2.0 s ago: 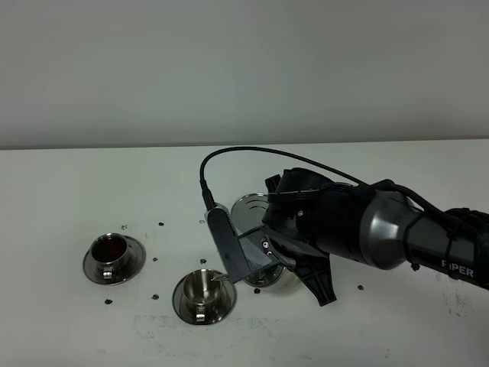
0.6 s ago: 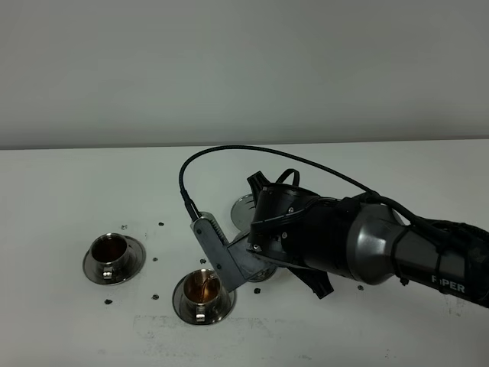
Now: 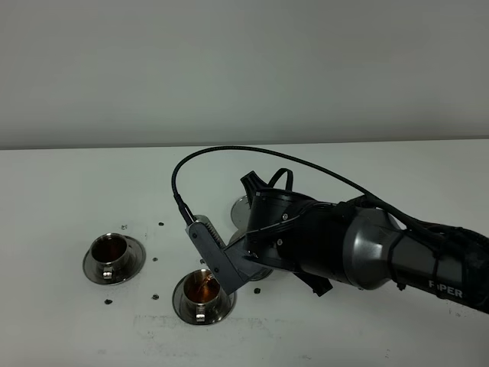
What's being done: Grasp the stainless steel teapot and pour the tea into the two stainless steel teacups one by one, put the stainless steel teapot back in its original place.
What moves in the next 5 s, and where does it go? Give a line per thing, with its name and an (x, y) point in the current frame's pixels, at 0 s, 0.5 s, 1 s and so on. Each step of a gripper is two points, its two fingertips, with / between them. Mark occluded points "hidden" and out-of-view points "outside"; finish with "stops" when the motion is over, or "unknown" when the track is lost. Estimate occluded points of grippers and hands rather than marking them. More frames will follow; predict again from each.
stainless steel teapot: (251, 255) (250, 255) (249, 254) (248, 252) (248, 250) (248, 249) (248, 250) (248, 252) (250, 239) (255, 237) (265, 263)
black robot gripper: (277, 252)/(273, 246) (276, 252)/(271, 246) (275, 251)/(270, 245) (274, 249)/(270, 243) (274, 247)/(270, 242) (274, 246)/(270, 241) (274, 247)/(270, 241) (274, 251)/(270, 244) (277, 245)/(278, 238) (282, 252)/(286, 246) (288, 284)/(294, 279)

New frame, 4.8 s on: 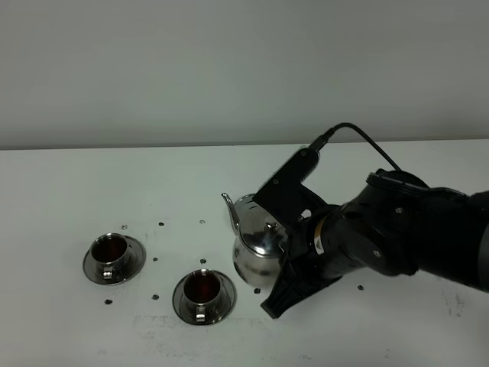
stainless steel teapot: (261, 252) (269, 280) (277, 255) (284, 221) (271, 197) (258, 176) (257, 190) (256, 197) stops
black robot gripper: (285, 273)/(291, 268) (292, 300)/(298, 295) (299, 274)/(305, 269) (304, 238)/(310, 233) (290, 214)/(296, 209) (276, 192)/(282, 187) (275, 206)/(281, 201) (275, 214)/(281, 209) (273, 215)/(282, 209) (273, 214)/(283, 207) (273, 211)/(285, 203)

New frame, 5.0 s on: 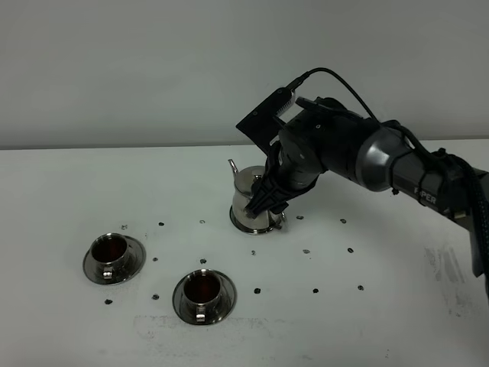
black robot gripper: (273, 211)/(285, 203) (309, 163)/(323, 156) (424, 103)/(439, 96) outside outside outside outside outside outside outside outside

